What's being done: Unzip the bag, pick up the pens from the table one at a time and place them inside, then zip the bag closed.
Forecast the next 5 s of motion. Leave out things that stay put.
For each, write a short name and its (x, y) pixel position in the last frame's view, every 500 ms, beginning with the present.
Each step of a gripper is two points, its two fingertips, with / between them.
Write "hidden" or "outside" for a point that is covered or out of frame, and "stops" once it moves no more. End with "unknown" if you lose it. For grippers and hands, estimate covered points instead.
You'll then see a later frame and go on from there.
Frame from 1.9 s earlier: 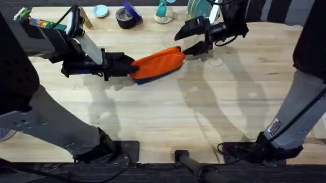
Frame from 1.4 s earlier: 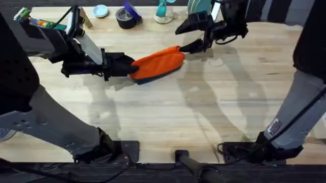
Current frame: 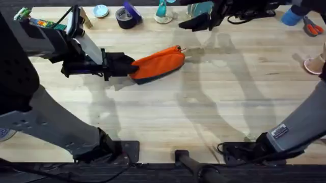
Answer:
robot's right gripper: (182, 2)/(180, 23) (182, 3)/(185, 23) (186, 25)/(198, 38) (187, 37)/(200, 46) (182, 40)/(193, 50) (174, 41)/(183, 52) (169, 40)/(179, 52) (170, 33)/(176, 49) (170, 27)/(173, 46) (169, 10)/(171, 30) (167, 21)/(176, 36)

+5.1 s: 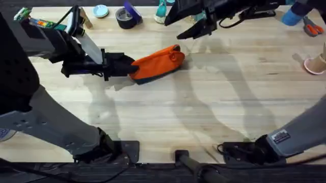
robot's right gripper: (167, 22)/(178, 36) (170, 34)/(189, 38) (172, 49)/(197, 45) (175, 54)/(200, 52) (165, 61)/(191, 55) (165, 63)/(189, 55) (159, 58)/(183, 50) (160, 64)/(182, 57) (160, 59)/(179, 53) (166, 56)/(174, 54) (170, 55)/(170, 55)

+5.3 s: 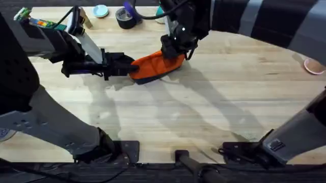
robot's left gripper: (137, 63)/(137, 63) (137, 63)/(137, 63) (137, 63)/(137, 63) (138, 63)/(138, 63) (138, 63)/(138, 63) (138, 63)/(138, 63) (138, 63)/(138, 63) (138, 63)/(138, 63) (138, 63)/(139, 64) (135, 57)/(140, 71) (127, 38)/(132, 51)
robot's right gripper: (171, 56)/(171, 56) (176, 55)/(176, 55) (179, 52)/(179, 52) (186, 50)/(186, 50) (193, 49)/(193, 49) (202, 48)/(202, 48) (207, 41)/(207, 41) (201, 31)/(202, 31) (189, 33)/(211, 29) stops

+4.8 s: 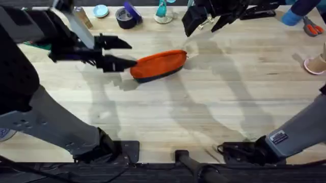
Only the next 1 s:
robot's left gripper: (131, 47)/(136, 59) (120, 31)/(127, 46) (110, 45)/(128, 57)

